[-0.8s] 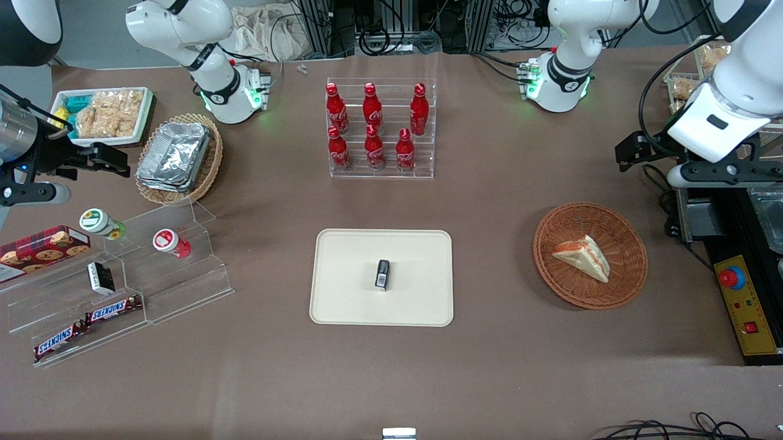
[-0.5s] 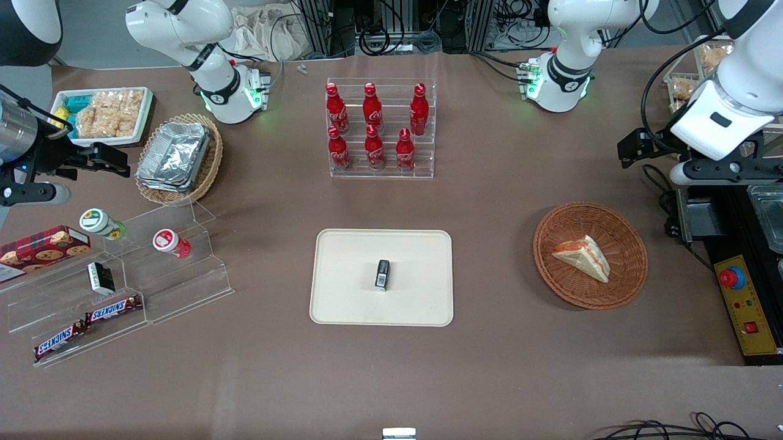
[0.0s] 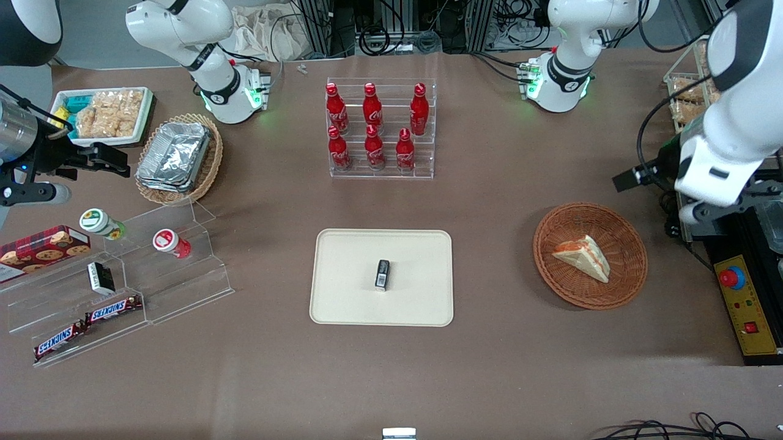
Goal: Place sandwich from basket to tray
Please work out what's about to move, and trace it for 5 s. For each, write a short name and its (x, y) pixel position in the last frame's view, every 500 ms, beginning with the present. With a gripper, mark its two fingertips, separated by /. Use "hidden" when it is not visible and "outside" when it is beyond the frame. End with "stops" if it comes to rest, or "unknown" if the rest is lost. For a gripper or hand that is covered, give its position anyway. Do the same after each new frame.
triangular sandwich: (584, 257) (584, 257) (584, 257) (584, 257) (563, 252) (542, 248) (510, 253) (470, 265) (435, 275) stops
right gripper: (613, 180)/(618, 191) (589, 235)/(595, 244) (582, 244)/(589, 254) (575, 254)/(584, 263) (553, 246)/(563, 256) (531, 237)/(543, 249) (499, 243)/(513, 253) (460, 260)/(475, 265) (427, 272)/(443, 275) (427, 260)/(443, 264) (441, 244)/(456, 250)

